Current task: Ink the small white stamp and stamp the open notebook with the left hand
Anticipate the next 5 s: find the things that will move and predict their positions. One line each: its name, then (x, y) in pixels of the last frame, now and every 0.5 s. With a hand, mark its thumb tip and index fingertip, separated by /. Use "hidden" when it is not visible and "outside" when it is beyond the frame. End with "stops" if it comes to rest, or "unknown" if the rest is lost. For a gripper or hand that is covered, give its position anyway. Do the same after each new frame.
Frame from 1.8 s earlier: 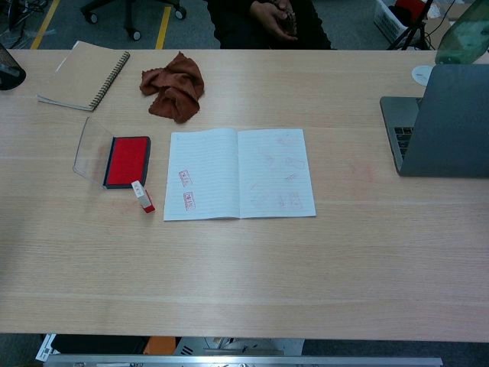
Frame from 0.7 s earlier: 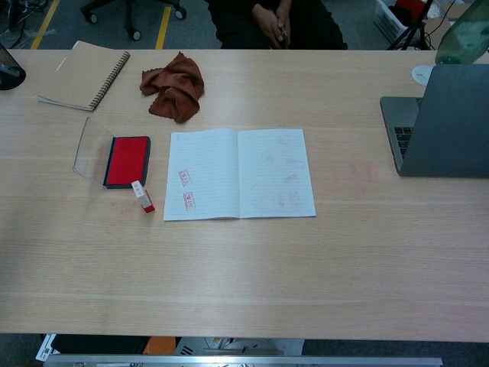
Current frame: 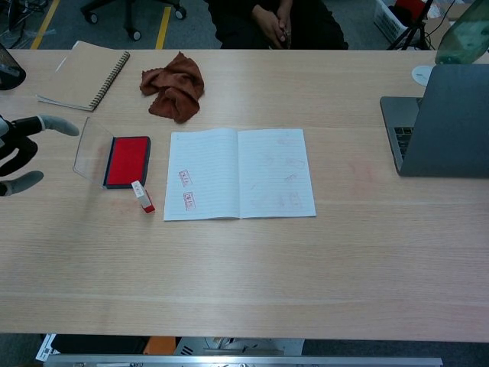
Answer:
silver robot hand: (42, 175)/(78, 133) (85, 185)/(123, 159) (109, 190)/(135, 175) (117, 193)/(141, 182) (121, 199)/(146, 187) (126, 201)/(150, 191) (127, 201)/(149, 193) (125, 201)/(143, 195) stops
human hand on the left: (281, 27)/(284, 40) (280, 29)/(283, 43) (280, 29)/(283, 41) (280, 28)/(283, 41) (280, 28)/(283, 41) (284, 31)/(277, 45) (285, 33)/(272, 48) (280, 29)/(275, 46) (279, 27)/(277, 42) stops
human hand on the right: (281, 26)/(288, 45) (282, 29)/(287, 44) (281, 28)/(287, 45) (281, 28)/(287, 45) (281, 28)/(287, 45) (282, 27)/(284, 43) (280, 26)/(280, 43) stops

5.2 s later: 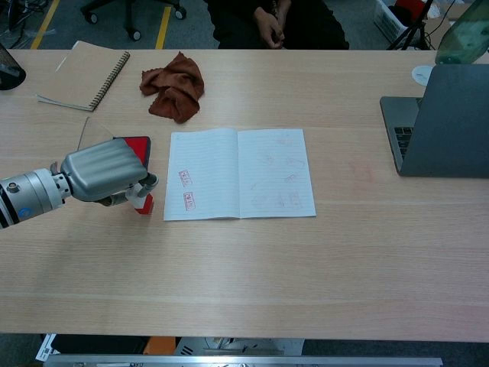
small white and red stamp: (138, 198) (139, 169) (136, 158) (134, 155) (129, 154) (125, 156) (125, 156) (125, 155) (126, 155) (127, 156) (144, 165)
silver robot hand: (129, 196)/(141, 196) (130, 167)/(141, 166) (128, 157)/(138, 154) (126, 154)/(137, 150) (121, 154)/(132, 150) (118, 155)/(128, 153) (117, 156)/(128, 154) (120, 155)/(131, 154) (121, 155)/(131, 154) (122, 157)/(132, 156) (137, 163)/(148, 161)
human hand on the left: (282, 37)/(279, 45) (282, 41)/(278, 47) (282, 41)/(278, 47) (284, 41)/(278, 47) (284, 41)/(278, 47) (283, 41)/(278, 47) (282, 41)/(277, 47) (281, 41)/(277, 47) (282, 32)/(281, 45) (216, 2)/(212, 21) outside
human hand on the right: (280, 25)/(278, 44) (283, 12)/(282, 37) (285, 14)/(282, 37) (285, 13)/(283, 37) (284, 12)/(283, 37) (284, 12)/(282, 37) (283, 13)/(281, 37) (283, 15)/(280, 37) (283, 15)/(278, 39) (285, 17)/(276, 41) (284, 18)/(275, 41)

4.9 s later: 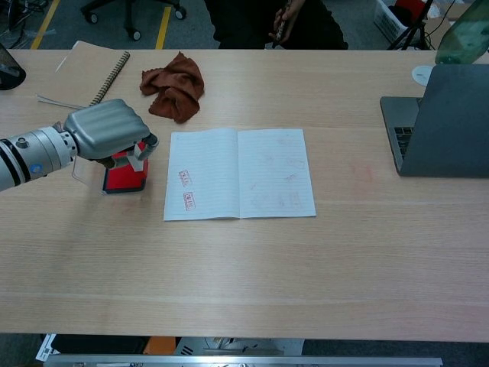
small white and red stamp: (137, 161) (175, 178) (175, 156) (180, 147) (183, 150) (184, 152) (184, 154) (183, 153) (179, 158) (167, 156) (141, 169)
silver robot hand: (130, 160)/(141, 158) (167, 176)/(177, 174) (167, 153)/(178, 151) (172, 143)/(182, 141) (177, 147)/(186, 144) (178, 151)/(187, 148) (178, 153)/(187, 150) (177, 152)/(187, 149) (174, 158)/(183, 155) (159, 153)/(170, 151) (131, 170)/(143, 166)

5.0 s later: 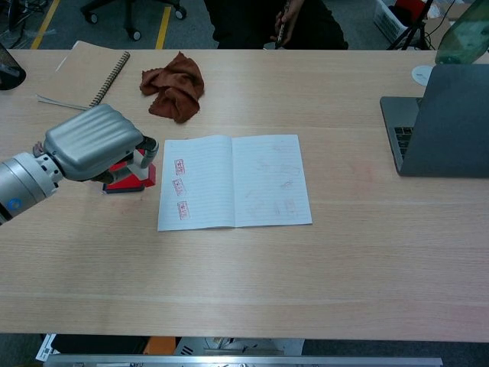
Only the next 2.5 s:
small white and red stamp: (141, 169) (119, 194) (112, 202) (119, 208) (124, 208) (124, 208)
silver robot hand: (131, 170)/(143, 166) (109, 196)/(121, 193) (103, 204)/(114, 200) (112, 210)/(122, 206) (114, 209)/(131, 202) (94, 187)/(116, 175)

